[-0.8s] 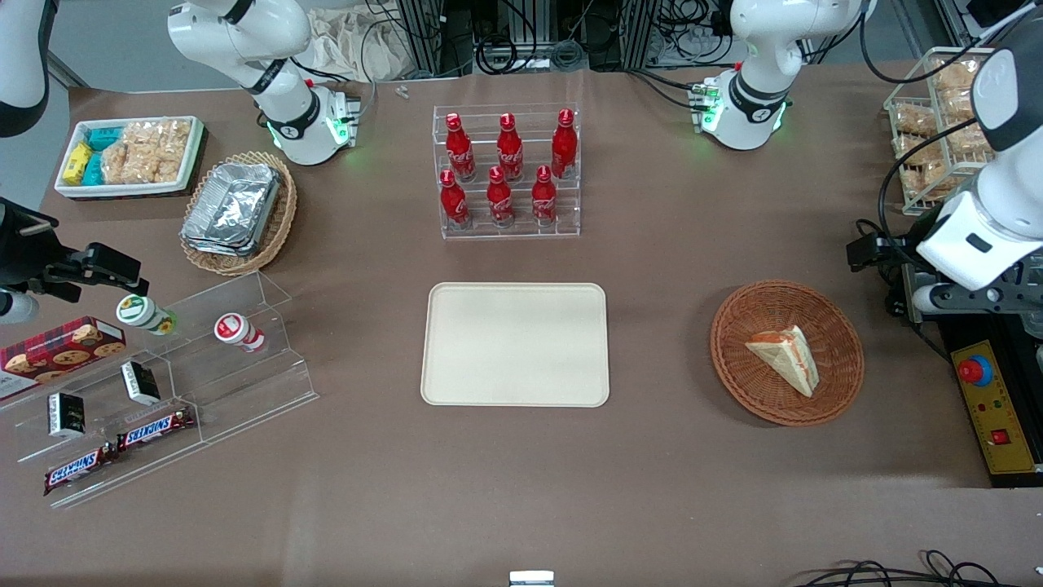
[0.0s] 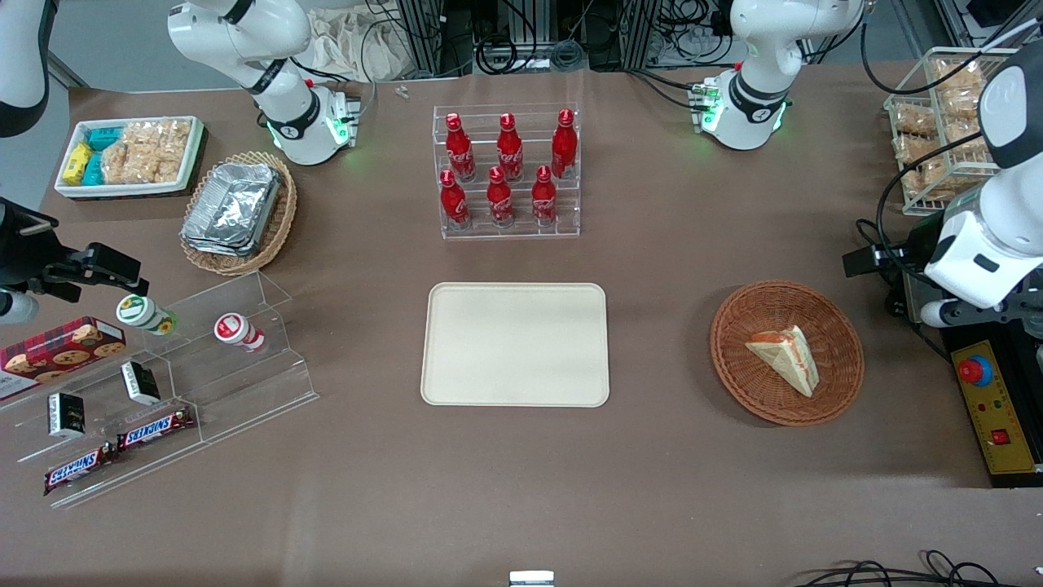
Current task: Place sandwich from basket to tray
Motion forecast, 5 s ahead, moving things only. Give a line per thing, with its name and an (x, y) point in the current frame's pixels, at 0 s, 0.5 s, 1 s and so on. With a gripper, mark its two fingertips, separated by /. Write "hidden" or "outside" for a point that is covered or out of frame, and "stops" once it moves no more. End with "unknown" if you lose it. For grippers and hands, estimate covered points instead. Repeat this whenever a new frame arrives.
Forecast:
triangular sandwich: (785, 357) (785, 357) (785, 357) (785, 357) (785, 357) (785, 357) (783, 360) (795, 360) (801, 354) (775, 324) hidden
gripper: (849, 281)/(909, 272) (823, 328)/(870, 305) (801, 367)/(837, 337) (792, 371)/(824, 339) (786, 370)/(818, 338) (777, 368)/(808, 338) (774, 374)/(800, 348) (780, 372)/(789, 360) (820, 354)/(827, 347) (791, 318)/(801, 312) (645, 314)/(655, 312)

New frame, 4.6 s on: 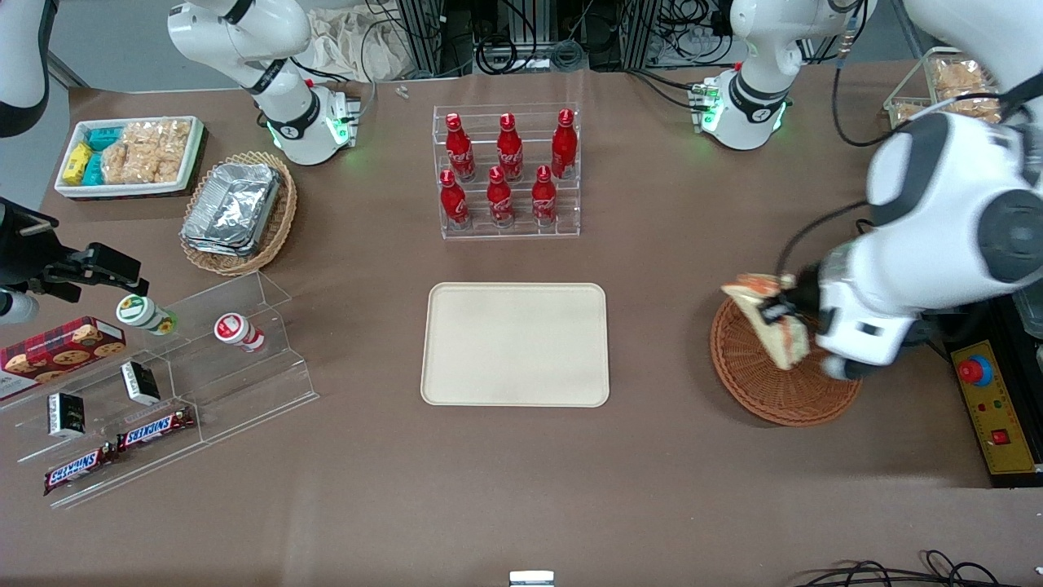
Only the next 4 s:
triangular sandwich: (769, 318) hidden hidden hidden (588, 333) stops
gripper: (763, 311)/(773, 306) (627, 314)/(637, 312) (595, 324)/(604, 323) (583, 326)/(591, 326) (577, 327)/(606, 327) (605, 336)/(653, 331) (671, 319)/(724, 313) (748, 288)/(804, 284) (823, 253)/(881, 255)

